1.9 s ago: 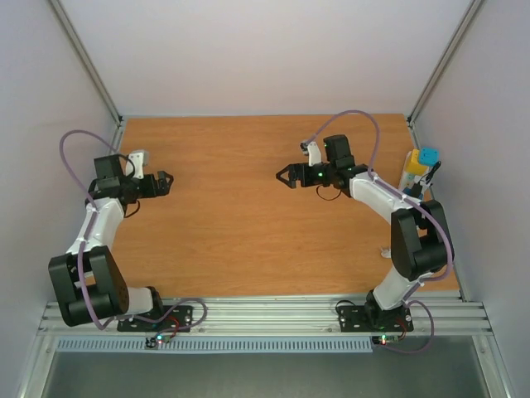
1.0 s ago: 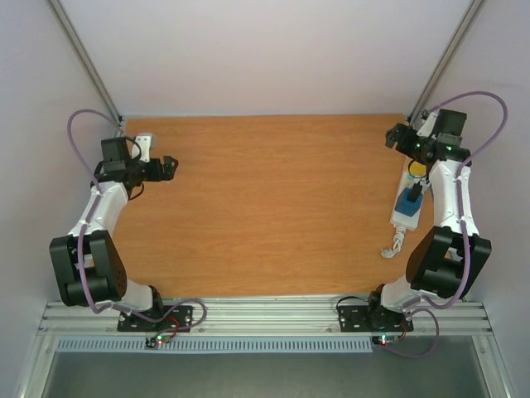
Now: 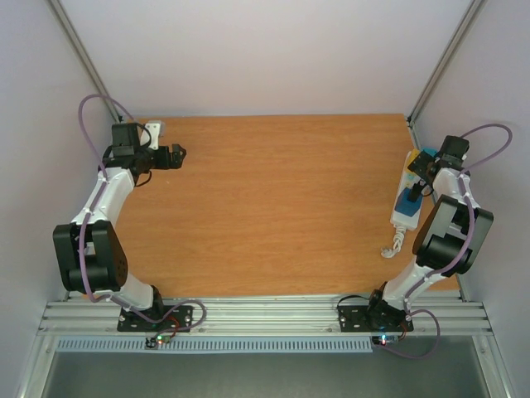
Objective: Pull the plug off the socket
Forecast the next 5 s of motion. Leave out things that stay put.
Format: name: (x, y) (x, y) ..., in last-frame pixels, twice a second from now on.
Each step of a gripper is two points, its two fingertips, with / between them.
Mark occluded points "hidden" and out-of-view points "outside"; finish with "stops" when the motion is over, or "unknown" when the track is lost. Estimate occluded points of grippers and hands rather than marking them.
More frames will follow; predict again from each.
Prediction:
white power strip: (410, 190) (410, 190) (410, 190) (409, 190) (401, 187) (368, 183) (309, 194) (283, 210) (278, 214) stops
cyan square plug adapter: (428, 157) (428, 157) (428, 157) (427, 156) (417, 153) (371, 146) (293, 164) (259, 190) (253, 195) stops
yellow cube adapter: (417, 163) (417, 163) (417, 163) (417, 162) (407, 159) (362, 154) (288, 175) (258, 203) (253, 208) stops
dark blue cube adapter with black plug: (409, 201) (409, 201) (409, 201) (408, 201) (399, 199) (375, 196) (331, 202) (312, 212) (307, 214) stops
robot's left gripper: (159, 150)/(186, 152) (159, 150)/(186, 152) (159, 150)/(186, 152) (158, 150)/(185, 152) (158, 150)/(185, 152) (157, 150)/(184, 151) (156, 150)/(183, 153) (161, 158)/(188, 163) (188, 171)/(207, 183) (200, 177)/(216, 191) (211, 182)/(224, 195)
robot's right gripper: (416, 164)/(446, 174) (412, 165)/(440, 175) (412, 168)/(436, 176) (412, 170)/(431, 176) (400, 168)/(417, 172) (365, 163)/(379, 163) (299, 179)/(309, 172) (270, 201)/(275, 190) (260, 183)/(264, 165) (282, 189)/(284, 174) (280, 198)/(282, 187)

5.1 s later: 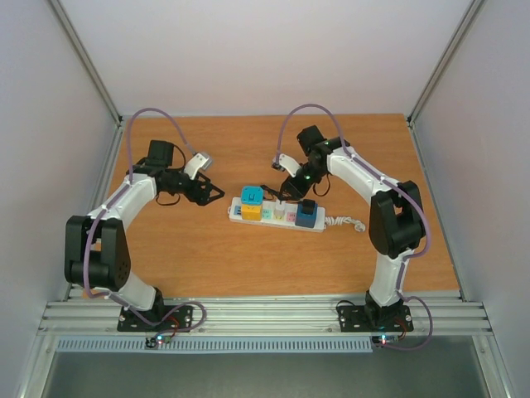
cyan square plug adapter: (252, 196) (251, 198) (248, 203) (246, 208) stops
yellow cube adapter: (252, 209) (251, 211) (249, 216) (247, 221) stops
robot's left gripper: (211, 181)/(224, 194) (212, 181)/(225, 194) (217, 185)/(227, 199) (239, 203)/(245, 217) (242, 202)/(247, 214) (246, 210)/(248, 218) stops
robot's right gripper: (279, 197)/(281, 188) (280, 200)/(281, 194) (274, 206)/(274, 199) (274, 207)/(274, 200) (274, 207)/(274, 199) (272, 207)/(272, 195) (269, 212)/(268, 194) (258, 219)/(255, 198) (250, 226)/(247, 208) (249, 220)/(247, 208) (248, 220)/(246, 207)

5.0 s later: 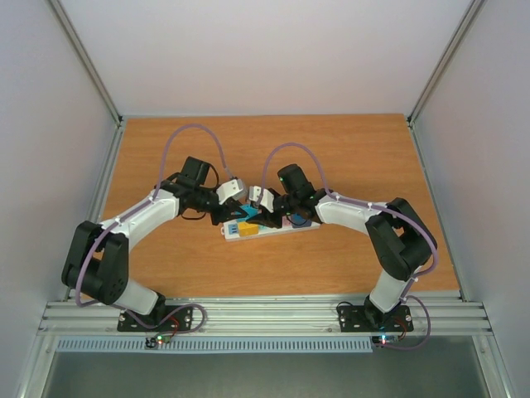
cyan square plug adapter: (247, 212) (247, 212) (248, 207) (243, 203) (239, 198) (238, 204) (238, 207) (239, 208) (240, 206) (240, 203) (241, 196)
robot's left gripper: (246, 210)/(247, 214) (246, 210)/(247, 214) (246, 204)/(247, 208) (242, 200)/(243, 204) (238, 196)/(239, 200) (237, 202)/(237, 207) (238, 205)/(238, 210) (237, 203)/(237, 213) (234, 201)/(234, 207) (233, 203)/(233, 207) (233, 194)/(233, 198)
robot's right gripper: (248, 220)/(246, 207) (248, 220)/(245, 207) (247, 218)/(244, 204) (249, 222)/(246, 203) (247, 214)/(245, 189) (247, 214)/(245, 194) (244, 214)/(243, 201) (243, 210)/(242, 204) (245, 207)/(244, 202) (252, 207)/(252, 184) (258, 192)/(262, 166)

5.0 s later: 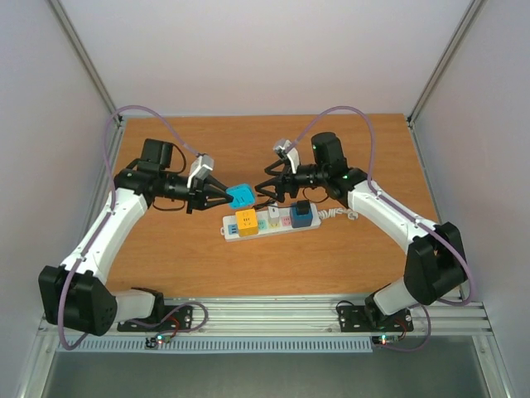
cyan square plug adapter: (241, 196) (243, 195) (243, 193) (243, 194) (245, 197) (248, 200) (226, 175) (190, 158) hidden hidden hidden
robot's left gripper: (233, 194)/(233, 198) (235, 193)/(235, 197) (236, 192)/(236, 195) (238, 194)/(238, 197) (239, 197)/(239, 200) (241, 198)/(241, 201) (220, 174)/(223, 176) (163, 154)/(167, 156) (144, 147)/(148, 149) (147, 147)/(151, 149) (151, 146)/(165, 156)
robot's right gripper: (257, 192)/(262, 166) (250, 205)/(249, 178) (249, 213)/(246, 186) (245, 202)/(247, 179) (244, 202)/(248, 179) (244, 196)/(248, 171) (247, 192)/(251, 162) (248, 196)/(252, 165) (249, 199)/(253, 168) stops

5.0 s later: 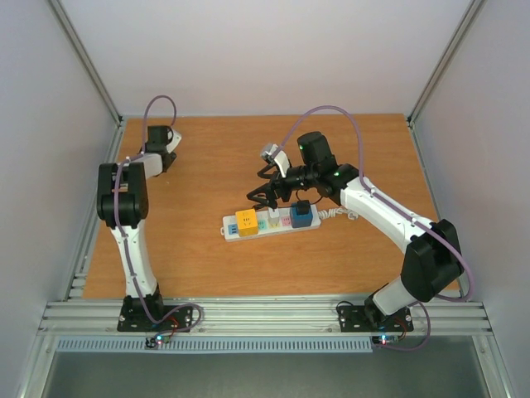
robot's left gripper: (151, 146)/(164, 156) (163, 144)/(186, 161) (193, 168)/(209, 188) (197, 179)/(212, 199) (199, 180)/(213, 200) (211, 188)/(220, 212) (236, 200)/(238, 226) (243, 206)/(244, 226) stops
robot's right gripper: (250, 200)/(254, 169) (255, 210)/(255, 180) (272, 220)/(266, 192) (275, 219)/(267, 193) (273, 215)/(268, 199) stops

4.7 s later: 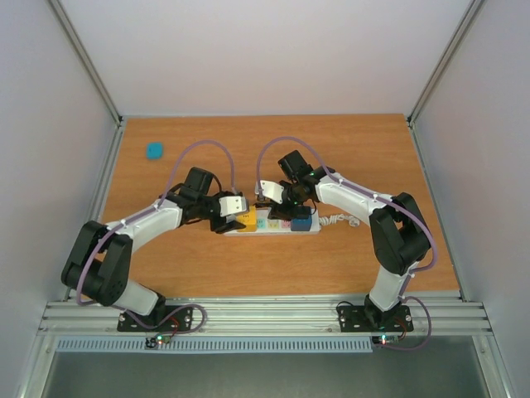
yellow cube adapter: (246, 219) (252, 215) (244, 215) (230, 203) (210, 181) (189, 159) hidden hidden hidden hidden hidden
robot's left gripper: (244, 207)/(246, 226) (248, 203)/(250, 222) (242, 202)/(244, 220) (226, 192)/(229, 210) (205, 170)/(211, 189) (183, 150)/(187, 169) (174, 144)/(173, 162) (173, 145)/(167, 162) (187, 141)/(179, 156) (190, 138)/(180, 153) (194, 129)/(183, 153)
robot's right gripper: (271, 215)/(268, 200) (272, 216)/(268, 200) (272, 217)/(268, 198) (272, 220)/(267, 195) (264, 210)/(261, 182) (261, 197)/(263, 164) (266, 203)/(269, 172) (267, 203)/(271, 173) (267, 204)/(271, 174) (268, 204)/(272, 173) (271, 201)/(276, 170)

